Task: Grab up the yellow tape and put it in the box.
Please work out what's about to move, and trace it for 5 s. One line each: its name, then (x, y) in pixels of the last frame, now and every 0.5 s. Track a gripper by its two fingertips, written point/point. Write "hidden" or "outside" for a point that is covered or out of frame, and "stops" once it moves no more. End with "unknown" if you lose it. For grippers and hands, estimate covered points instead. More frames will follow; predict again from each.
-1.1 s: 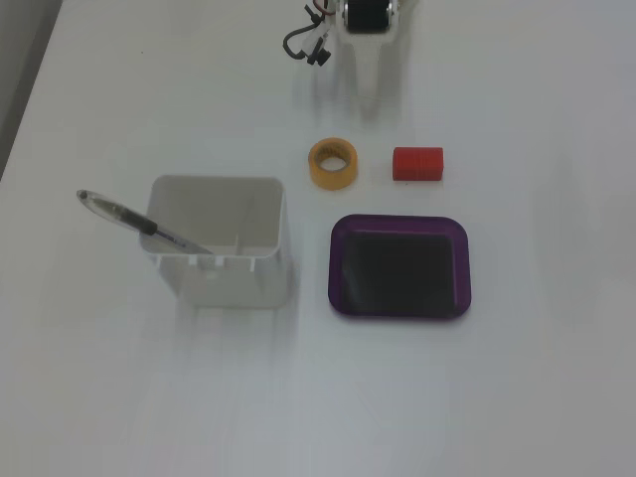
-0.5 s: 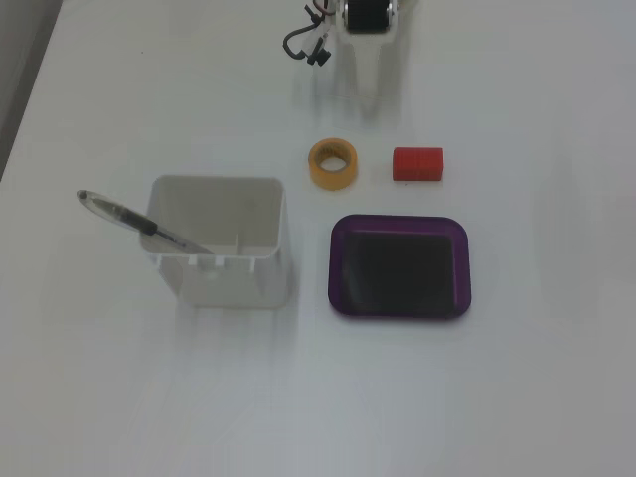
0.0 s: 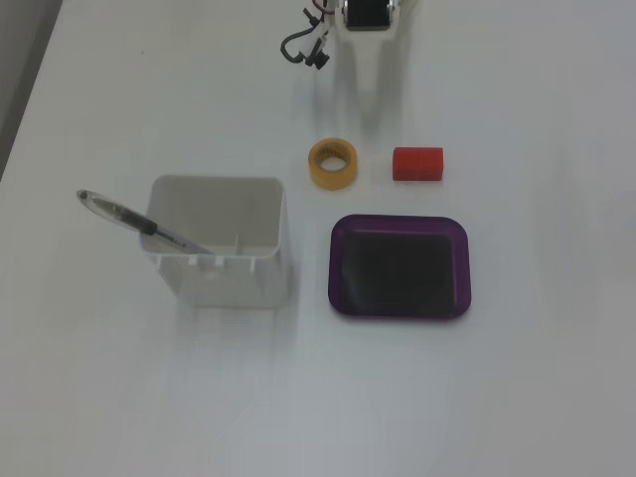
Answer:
yellow tape roll: (333, 163) (333, 163) (333, 163) (333, 163) (349, 159) (390, 150) (430, 140) (424, 229) (369, 250) (392, 244) (389, 246)
gripper: (368, 107)/(368, 107) (344, 91)/(344, 91) (342, 109)/(337, 124) (342, 120)/(337, 139) (345, 132)/(341, 154) (345, 138)/(345, 139) (428, 132)/(428, 132) (440, 219)/(440, 219) (385, 233)/(385, 234) (392, 220)/(393, 228) (395, 177)/(398, 203)

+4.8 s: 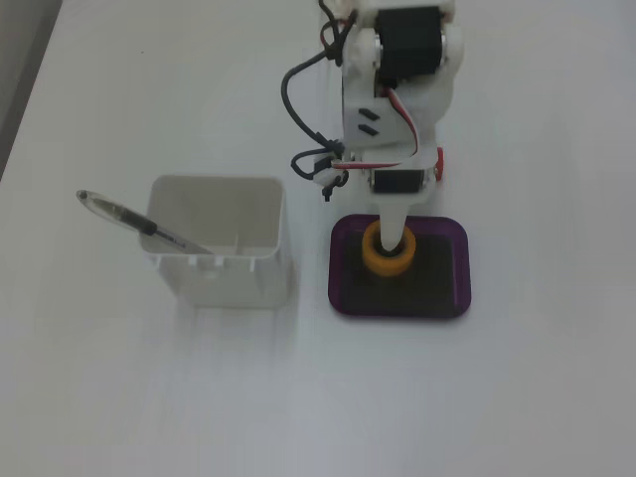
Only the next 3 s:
gripper: (395, 207)/(398, 234) (395, 75)/(398, 89) (383, 64)/(385, 78) (380, 98)/(381, 108) (376, 114)/(376, 120) (375, 111)/(375, 112) (375, 111)/(375, 112)

